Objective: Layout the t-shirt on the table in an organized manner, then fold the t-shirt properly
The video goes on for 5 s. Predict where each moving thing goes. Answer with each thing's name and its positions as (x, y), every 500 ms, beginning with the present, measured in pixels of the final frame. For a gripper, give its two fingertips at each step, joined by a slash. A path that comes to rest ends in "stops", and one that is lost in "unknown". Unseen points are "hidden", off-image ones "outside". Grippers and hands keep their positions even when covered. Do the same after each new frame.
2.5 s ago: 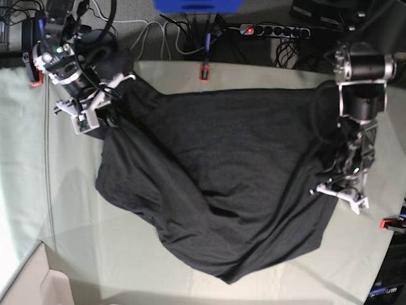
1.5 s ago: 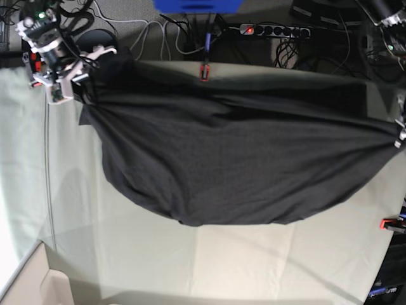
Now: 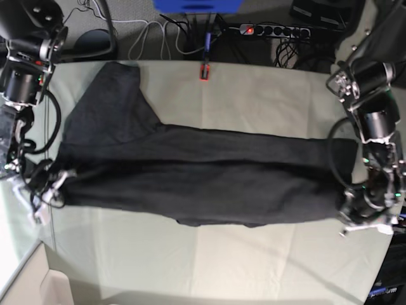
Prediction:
dark t-shirt: (187, 165) (188, 166) (188, 166) (188, 166) (188, 166) (188, 166) (193, 165) (196, 190) (190, 255) (184, 289) (181, 295)
robot's left gripper: (348, 217)/(344, 222) (365, 203)/(339, 226) (360, 138)/(336, 160) (355, 154)/(327, 172) (353, 153)/(325, 168) (344, 152)/(343, 152) (340, 147)/(339, 148) (359, 185)/(359, 186) outside outside outside
robot's right gripper: (64, 196)/(62, 197) (72, 185)/(57, 188) (71, 125)/(47, 129) (112, 90)/(88, 96) (116, 101)/(94, 105) (101, 100)/(99, 100) (84, 101)/(82, 102) (41, 155)/(39, 156) (7, 301)/(5, 301) outside outside

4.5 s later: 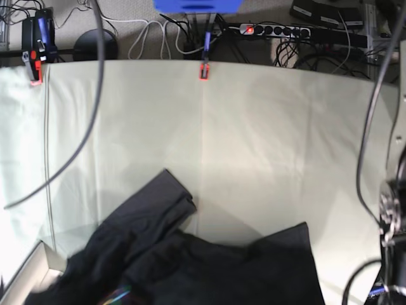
dark t-shirt: (184, 289) (181, 295) (193, 247) (205, 198) (213, 166) (213, 159) (213, 153) (213, 150) (213, 150) (213, 150) (205, 157)
robot's left gripper: outside outside (334, 282)/(334, 283) (354, 170)/(353, 170) (392, 151)/(391, 152) (376, 107)/(375, 108) (370, 99)/(370, 99) (383, 104)/(365, 117) outside/(397, 129) outside outside
robot's right gripper: outside outside (59, 248)/(57, 249) (92, 143)/(90, 144) (57, 99)/(55, 100) (54, 81)/(52, 82) (64, 77)/(54, 81) (64, 163)/(43, 168) (98, 227)/(82, 227) (101, 199)/(85, 200) (102, 205)/(101, 205)

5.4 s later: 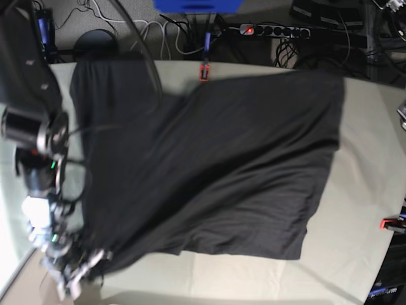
dark t-shirt: (198, 163) (188, 170) (188, 170) (188, 170) (188, 170) (189, 169) (191, 167) (193, 164) (193, 158) (197, 141) (197, 127)
robot's left gripper: outside outside (355, 97)/(339, 115) (328, 96)/(310, 112) (324, 94)/(316, 102) (319, 93)/(319, 94) (344, 105)/(344, 105) (357, 105)/(357, 106) (357, 103)/(356, 103) (380, 100)/(379, 101) (389, 88)/(389, 89)
robot's right gripper: (89, 275)/(87, 275) (108, 264)/(86, 266) (73, 200)/(49, 199) (75, 154)/(48, 157) (78, 136)/(51, 138) (81, 112)/(54, 115) (94, 100)/(66, 102) (87, 89)/(68, 91) (54, 70)/(53, 70) (38, 41)/(36, 41) (28, 29)/(27, 29)

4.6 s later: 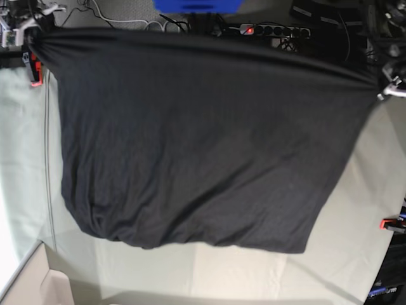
dark t-shirt: (198, 137) (197, 126) (198, 119) (196, 123) (193, 130) (193, 134) (193, 136) (193, 136) (194, 136) (194, 135) (204, 130)
robot's left gripper: (386, 88)/(385, 89) (389, 83)/(389, 84) (398, 75)/(398, 76) (389, 56)/(388, 56) (382, 43)/(378, 52) (387, 56)/(382, 69) (366, 154)/(361, 169) (346, 191)/(334, 201) (343, 179)/(331, 189) stops
robot's right gripper: (31, 38)/(30, 38) (31, 25)/(30, 25) (34, 10)/(33, 10) (35, 6)/(34, 6) (44, 13)/(40, 13) (54, 23)/(36, 23) (45, 130)/(28, 128) (69, 184)/(53, 182) (87, 185)/(74, 184) (61, 167)/(59, 167) (78, 99)/(76, 100)

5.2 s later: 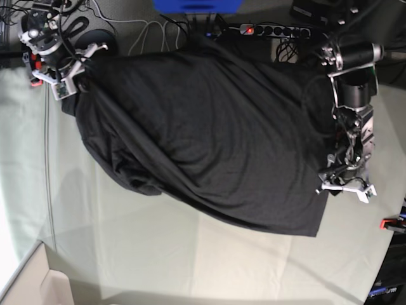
dark t-shirt: (209, 128) (211, 128) (211, 128) (211, 128) (208, 131) (206, 133) (193, 141) (188, 146) (190, 143) stops
robot's left gripper: (343, 178)/(331, 187) (343, 178)/(332, 187) (343, 176)/(332, 185) (343, 175)/(332, 184) (343, 175)/(332, 184) (343, 175)/(332, 184) (345, 179)/(333, 189) (346, 184)/(334, 193) (350, 185)/(338, 194) (348, 203)/(335, 213) (297, 188)/(297, 188)
robot's right gripper: (87, 88)/(85, 88) (85, 88)/(71, 95) (94, 176)/(77, 179) (129, 180)/(113, 183) (134, 178)/(133, 178) (108, 228)/(107, 228) (93, 274)/(92, 274) outside (83, 300)/(73, 297) (83, 246)/(82, 245) (99, 201)/(98, 201)

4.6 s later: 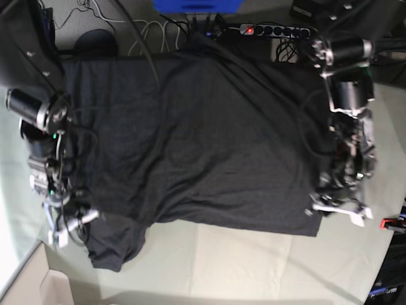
robot's left gripper: (335, 202)/(322, 212) (300, 185)/(300, 185) (304, 187)/(304, 187) (309, 206)/(309, 206) (307, 195)/(307, 195) (309, 150)/(309, 150) (317, 182)/(316, 182) (324, 206)/(323, 207) (315, 191)/(315, 191) (319, 125)/(318, 125) (320, 132)/(320, 132)
robot's right gripper: (85, 233)/(85, 232) (99, 197)/(98, 197) (99, 197)/(99, 197) (86, 243)/(85, 243) (83, 205)/(82, 205) (103, 150)/(102, 150) (101, 191)/(101, 191) (91, 225)/(90, 225) (77, 180)/(76, 180) (94, 137)/(93, 138) (92, 144)/(91, 145)

